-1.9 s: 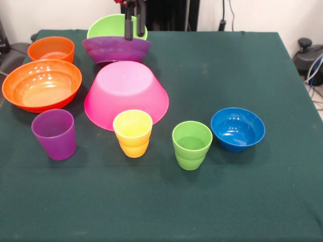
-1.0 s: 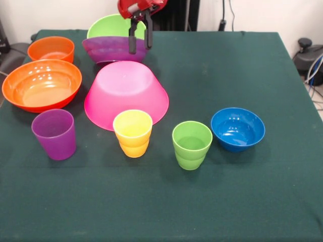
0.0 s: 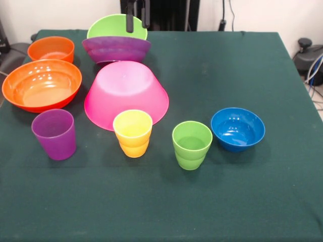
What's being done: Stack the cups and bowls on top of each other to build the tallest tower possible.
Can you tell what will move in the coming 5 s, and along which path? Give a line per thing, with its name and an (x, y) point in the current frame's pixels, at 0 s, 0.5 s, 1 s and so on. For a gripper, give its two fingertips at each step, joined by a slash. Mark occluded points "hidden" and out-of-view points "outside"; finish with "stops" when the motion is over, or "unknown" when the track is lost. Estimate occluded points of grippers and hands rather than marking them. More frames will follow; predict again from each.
green bowl: (117, 32) (117, 32) (117, 32) (117, 32) (117, 32) (117, 32) (116, 34) (112, 33) (110, 32) (116, 30) (113, 31)
purple bowl: (117, 49) (117, 49) (117, 49) (117, 49) (117, 49) (117, 49) (117, 45) (116, 40) (117, 38) (123, 44) (122, 43)
gripper: (142, 26)/(130, 29) (129, 30)/(120, 33) (115, 43)/(109, 45) (120, 46)/(115, 48) (128, 38)/(122, 41) (131, 32)/(125, 35) (127, 35)/(121, 36) (131, 34)/(126, 36) (134, 30)/(129, 32) (143, 19)/(137, 22) (152, 3)/(143, 8)

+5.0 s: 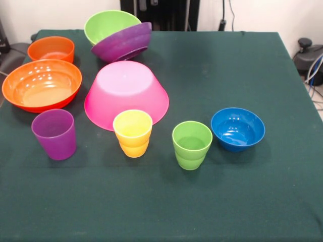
green bowl: (113, 31) (114, 30) (114, 30) (114, 30) (114, 30) (114, 30) (115, 31) (119, 31) (126, 32) (127, 32) (129, 34)
purple bowl: (122, 43) (123, 43) (123, 43) (123, 43) (123, 43) (123, 43) (124, 45) (127, 48) (132, 53) (133, 53) (135, 54)
gripper: (152, 3)/(143, 8) (144, 2)/(136, 6) (119, 9)/(115, 12) (113, 20)/(110, 22) (117, 22)/(113, 23) (119, 28)/(115, 29) (123, 36)/(120, 36) (128, 39)/(125, 40) (132, 36)/(128, 38) (136, 27)/(132, 31) (135, 28)/(131, 32)

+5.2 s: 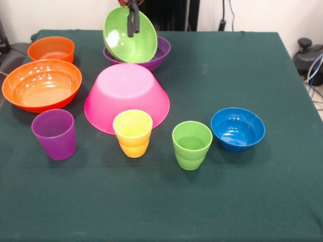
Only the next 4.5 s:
green bowl: (130, 35) (131, 37) (132, 38) (132, 38) (132, 38) (132, 38) (130, 37) (129, 37) (126, 35) (122, 32)
gripper: (133, 33)/(129, 37) (132, 45)/(129, 47) (143, 48)/(139, 51) (152, 48)/(147, 51) (155, 50)/(149, 53) (153, 64)/(147, 63) (159, 71)/(153, 69) (161, 71)/(155, 69) (156, 68)/(153, 66) (147, 59)/(146, 57)

